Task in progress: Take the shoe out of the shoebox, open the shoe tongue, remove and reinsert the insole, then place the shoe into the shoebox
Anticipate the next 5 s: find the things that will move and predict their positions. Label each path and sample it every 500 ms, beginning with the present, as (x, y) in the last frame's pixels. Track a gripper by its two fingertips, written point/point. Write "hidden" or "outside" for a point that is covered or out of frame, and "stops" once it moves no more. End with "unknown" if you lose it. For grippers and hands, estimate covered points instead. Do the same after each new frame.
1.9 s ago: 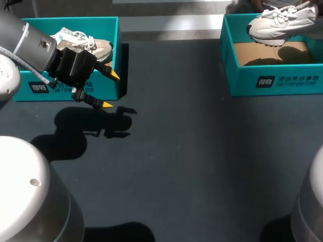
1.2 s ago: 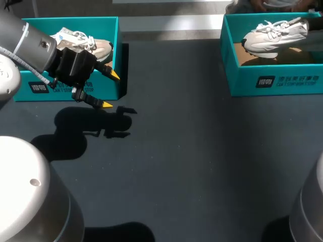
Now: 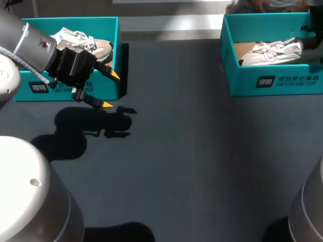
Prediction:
white laced sneaker: (284, 54) (286, 62) (286, 64) stops
robot's left gripper: (117, 83)/(111, 107) (117, 83)/(111, 107) (117, 83)/(111, 107) (117, 83)/(111, 107) (117, 83)/(111, 107) (111, 71)/(102, 96) (77, 37)/(69, 61) (70, 32)/(58, 54) (60, 34)/(40, 50) (38, 36)/(24, 40) (37, 36)/(15, 41)
robot's right gripper: outside (322, 65)/outside (318, 71)/outside (314, 60)/outside (312, 55)/outside stops

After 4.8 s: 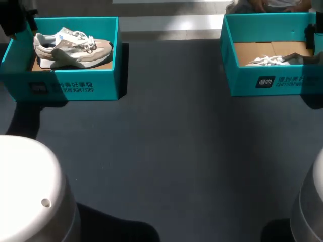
beige and white sneaker: (72, 50) (72, 50) (72, 50) (72, 50) (72, 50) (67, 41) (61, 29) (56, 20) (51, 10) (52, 6) (85, 31)
robot's left gripper: (33, 37)/(17, 40) (40, 37)/(15, 41) (38, 37)/(18, 36) (40, 39)/(26, 38) (44, 45)/(29, 45) (39, 51)/(34, 50) (27, 35)/(24, 35) outside outside (11, 10)/(7, 10) (38, 40)/(34, 39)

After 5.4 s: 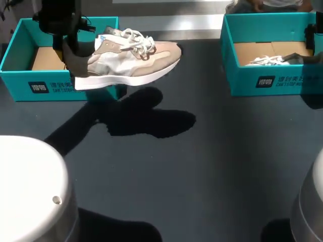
beige and white sneaker: (120, 60) (156, 87) (187, 112) (190, 114) (191, 123) (187, 143) (184, 155) stops
robot's left gripper: (68, 62)/(64, 61) (102, 84)/(98, 83) (129, 100)/(125, 99) (137, 102)/(133, 101) (137, 108)/(133, 107) (138, 128)/(134, 127) (139, 143)/(136, 141) (142, 147)/(134, 144) (156, 137)/(129, 132) (146, 127)/(117, 130) (130, 126)/(102, 136)

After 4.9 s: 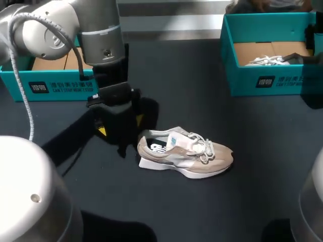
robot's left gripper: (135, 127)/(107, 135) (113, 126)/(87, 142) (106, 125)/(87, 147) (90, 127)/(80, 151) (88, 137)/(86, 159) (96, 140)/(94, 164) (97, 140)/(96, 164) (98, 141)/(96, 165) (121, 138)/(118, 161) (136, 137)/(131, 160) (144, 139)/(140, 161)

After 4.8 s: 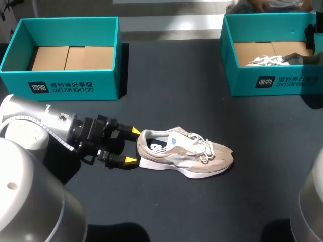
beige and white sneaker: (183, 154) (183, 154) (181, 152) (179, 150) (177, 148) stops
robot's left gripper: (141, 139)/(136, 162) (149, 140)/(144, 162) (156, 141)/(152, 164) (153, 141)/(152, 160) (144, 144)/(146, 164) stops
robot's right gripper: (314, 57)/outside (314, 57)/outside (314, 57)/outside (314, 57)/outside (314, 57)/outside (314, 57)/outside (314, 57)/outside (283, 67)/(311, 69) (248, 88)/(277, 89) (248, 89)/(277, 90) (215, 104)/(245, 107)

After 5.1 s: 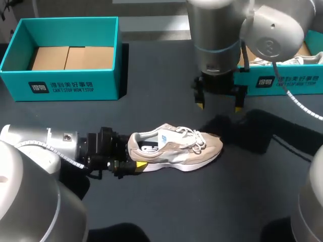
robot's right gripper: (207, 108)/(236, 111) (169, 129)/(198, 129) (160, 132)/(188, 132) (154, 142)/(182, 139) (162, 148)/(188, 142) (178, 142)/(191, 139) (199, 136)/(200, 136) (212, 137)/(222, 137) (219, 143)/(232, 143) (216, 142)/(231, 142) (197, 114)/(226, 114)

